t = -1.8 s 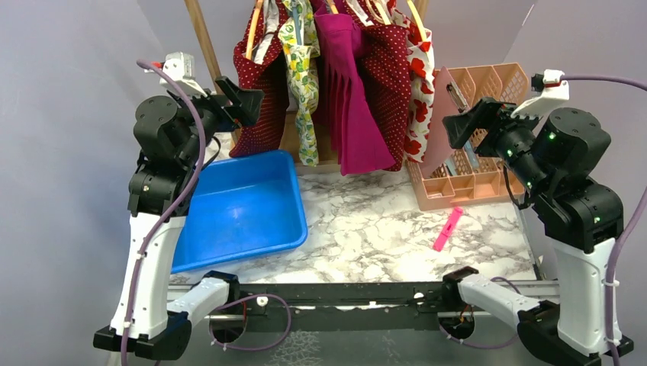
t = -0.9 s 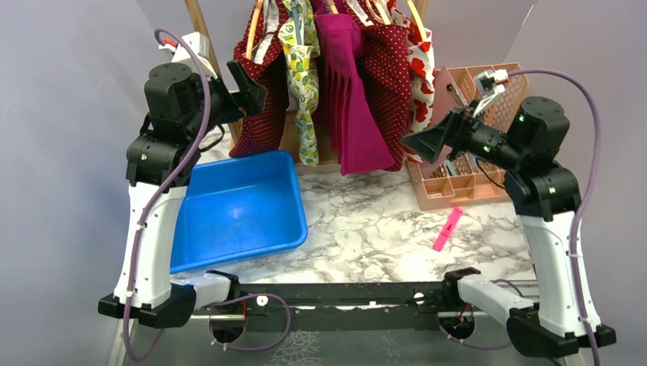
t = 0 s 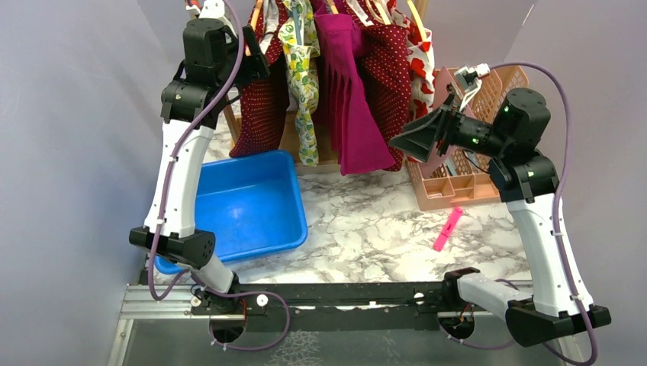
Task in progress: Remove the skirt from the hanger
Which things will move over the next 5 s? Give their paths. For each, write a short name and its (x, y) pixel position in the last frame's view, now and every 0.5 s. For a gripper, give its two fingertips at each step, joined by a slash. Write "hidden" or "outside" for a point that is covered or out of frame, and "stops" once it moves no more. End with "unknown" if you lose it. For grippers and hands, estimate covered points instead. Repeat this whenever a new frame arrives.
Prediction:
red polka-dot skirt: (260, 86) (260, 87) (256, 90) (246, 100) (256, 96) (267, 91) (263, 94) (258, 84) (256, 83) (249, 95) (240, 123)
orange wavy hanger: (260, 20) (260, 20) (258, 21) (252, 23) (252, 22) (252, 19) (249, 18) (250, 18) (246, 18) (239, 29) (235, 59)
robot's left gripper: (238, 65)/(265, 58) (247, 56)/(271, 51) (248, 52)/(262, 49) (236, 40)/(251, 36) (240, 33)/(244, 32) (237, 29)/(262, 23) (250, 28)/(265, 23) (256, 22)/(259, 21) (252, 19)/(255, 17) (245, 18)/(248, 17) (234, 50)/(237, 49)
robot's right gripper: (391, 139)/(402, 127) (389, 139)/(400, 129) (388, 140)/(399, 130) (387, 141)/(397, 131) (389, 143)/(398, 132) (389, 145)/(399, 133) (387, 140)/(399, 129) (386, 138)/(397, 128) (386, 137)/(397, 128) (385, 137)/(396, 129) (378, 149)/(387, 139)

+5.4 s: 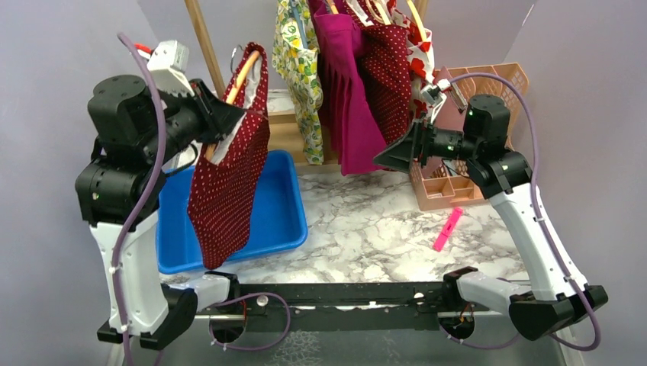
red polka-dot skirt: (229, 165) (240, 193) (246, 202) (252, 207) (257, 210) (257, 208) (256, 209) (289, 210) (325, 208) (356, 202) (358, 199)
orange wavy hanger: (236, 104) (262, 144) (275, 155) (285, 159) (293, 161) (293, 159) (295, 161) (332, 175) (359, 171) (378, 162) (376, 161)
robot's left gripper: (239, 108)/(242, 108) (258, 149)/(260, 150) (280, 160)/(282, 160) (287, 161)/(289, 161) (291, 166)/(292, 166) (289, 164)/(290, 164) (290, 164)/(291, 164) (281, 134)/(298, 139) (276, 140)/(298, 134) (301, 154)/(325, 152) (299, 147)/(315, 146)
robot's right gripper: (374, 159)/(383, 150) (341, 165)/(348, 151) (315, 144)/(323, 129) (263, 145)/(281, 133) (277, 148)/(296, 137) (287, 132)/(307, 124) (288, 136)/(288, 136) (332, 149)/(332, 149) (370, 157)/(371, 157) (377, 131)/(378, 131) (371, 128)/(371, 128)

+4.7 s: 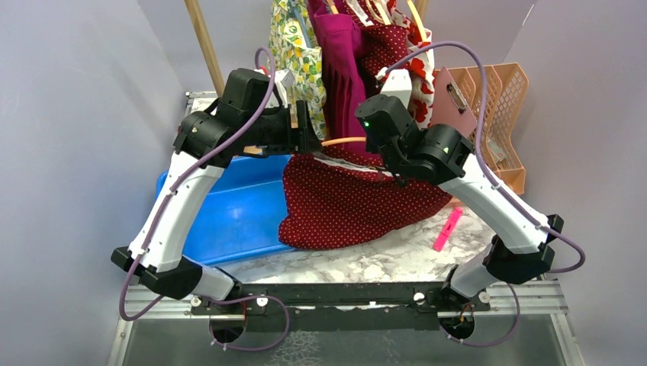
red polka-dot skirt: (358, 199) (358, 199) (360, 200) (355, 198) (352, 194) (356, 191) (364, 195) (365, 197) (362, 200) (349, 198) (313, 180)
orange wavy hanger: (377, 160) (376, 161) (376, 165) (375, 167) (376, 166) (378, 165) (382, 162) (382, 161) (367, 158) (337, 146) (349, 129)
robot's left gripper: (298, 148)/(322, 147) (301, 148)/(314, 148) (307, 150)/(307, 150) (317, 144)/(317, 144) (335, 130)/(335, 130) (310, 130)/(310, 130) (300, 142)/(300, 142) (296, 148)/(296, 148) (300, 153)/(300, 153) (318, 150)/(318, 150) (279, 114)/(279, 114)
robot's right gripper: (375, 128)/(375, 128) (370, 129)/(370, 129) (372, 132)/(373, 132) (374, 141)/(374, 141) (364, 142)/(364, 142) (396, 139)/(396, 139) (405, 137)/(405, 138) (416, 136)/(417, 136) (405, 134)/(406, 134) (358, 116)/(358, 116) (402, 97)/(402, 97)

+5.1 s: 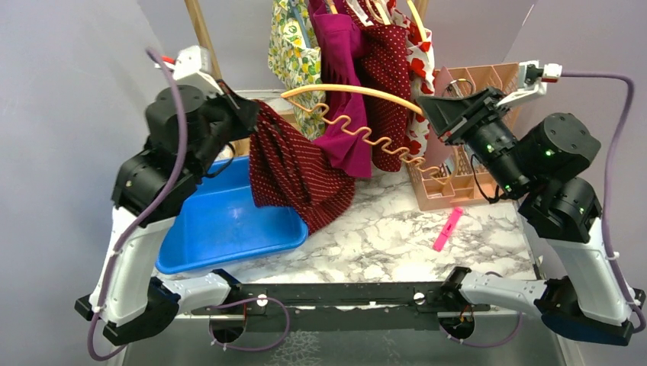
red polka-dot skirt: (295, 169) (246, 156) (228, 168) (235, 178) (237, 203) (243, 216) stops
orange wavy hanger: (366, 124) (372, 130) (371, 133) (371, 137) (373, 143) (374, 151) (369, 168) (379, 193) (391, 210) (376, 215) (360, 217)
robot's left gripper: (255, 102)/(255, 102) (183, 78)/(183, 78) (154, 83)/(154, 83) (175, 103)/(175, 103) (241, 149)/(241, 149) (252, 190)/(252, 190) (241, 207)/(257, 190) (250, 159)/(276, 148) (315, 189)/(332, 200) (322, 214)/(329, 226) (328, 219)/(328, 220)
robot's right gripper: (420, 97)/(420, 97) (417, 100)/(418, 100) (413, 102)/(413, 102) (412, 105)/(412, 105) (413, 111)/(414, 111) (414, 121)/(414, 121) (393, 132)/(393, 131) (386, 159)/(386, 159) (384, 179)/(384, 179) (366, 183)/(367, 182) (349, 188)/(349, 188)

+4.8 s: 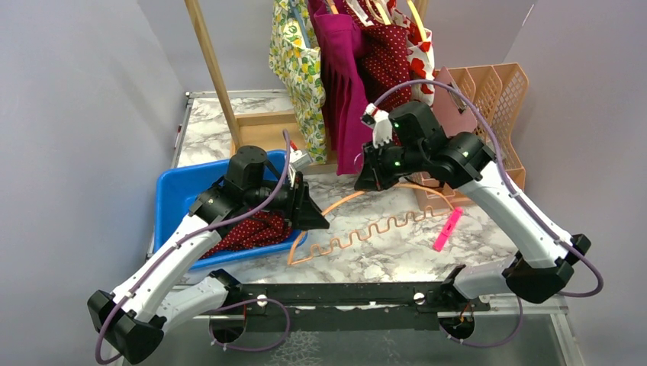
orange wavy hanger: (368, 216) (350, 218) (309, 224) (271, 201) (268, 152) (253, 96) (228, 49) (217, 42) (211, 45) (216, 43) (224, 40)
robot's left gripper: (326, 217)/(330, 225) (319, 222)/(319, 223) (290, 238)/(291, 238) (256, 213)/(258, 213) (261, 147)/(263, 146) (244, 98)/(246, 97) (220, 58)/(222, 58) (215, 48)/(217, 47) (215, 58)/(227, 56) (195, 58)/(228, 47) (276, 35)/(299, 28)
robot's right gripper: (356, 186)/(356, 186) (340, 192)/(356, 184) (353, 162)/(382, 153) (368, 154)/(399, 147) (371, 152)/(402, 146) (367, 153)/(398, 144) (357, 150)/(386, 136) (356, 146)/(384, 131) (356, 146)/(384, 132) (360, 147)/(389, 133) (352, 141)/(383, 135)

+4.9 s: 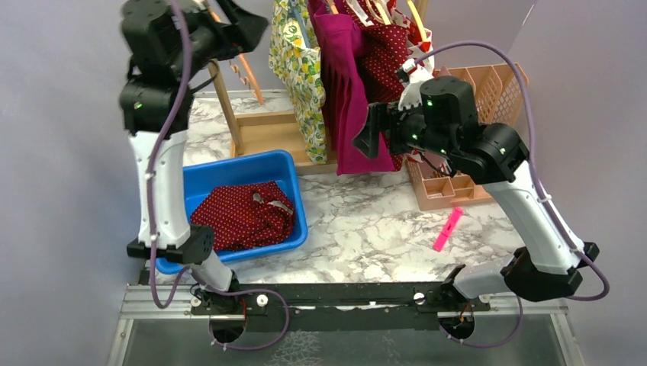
orange wavy hanger: (224, 40) (224, 40) (222, 39) (219, 38) (216, 38) (214, 38) (213, 40) stops
yellow floral skirt: (300, 73) (300, 73) (301, 73) (303, 74) (301, 70) (296, 61) (298, 75) (313, 105) (328, 121) (341, 132) (350, 140)
blue-grey hanger: (298, 17) (298, 17) (300, 18) (303, 18) (305, 21) (305, 26) (304, 56) (323, 93) (340, 110) (354, 122) (363, 129)
robot's left gripper: (240, 26)/(265, 18) (290, 32)/(306, 26) (298, 27)/(309, 22) (306, 25)/(313, 20) (312, 18)/(315, 15) (308, 16)/(308, 15) (315, 52)/(316, 51) (345, 100)/(346, 100) (342, 109)/(343, 108) (330, 109)/(347, 103) (301, 104)/(323, 95)
robot's right gripper: (354, 140)/(385, 132) (355, 143)/(387, 140) (370, 150)/(400, 146) (371, 148)/(402, 144) (371, 145)/(402, 139) (369, 145)/(401, 139) (356, 145)/(386, 135) (331, 137)/(350, 125) (323, 141)/(335, 135) (340, 157)/(340, 156) (360, 175)/(361, 174)

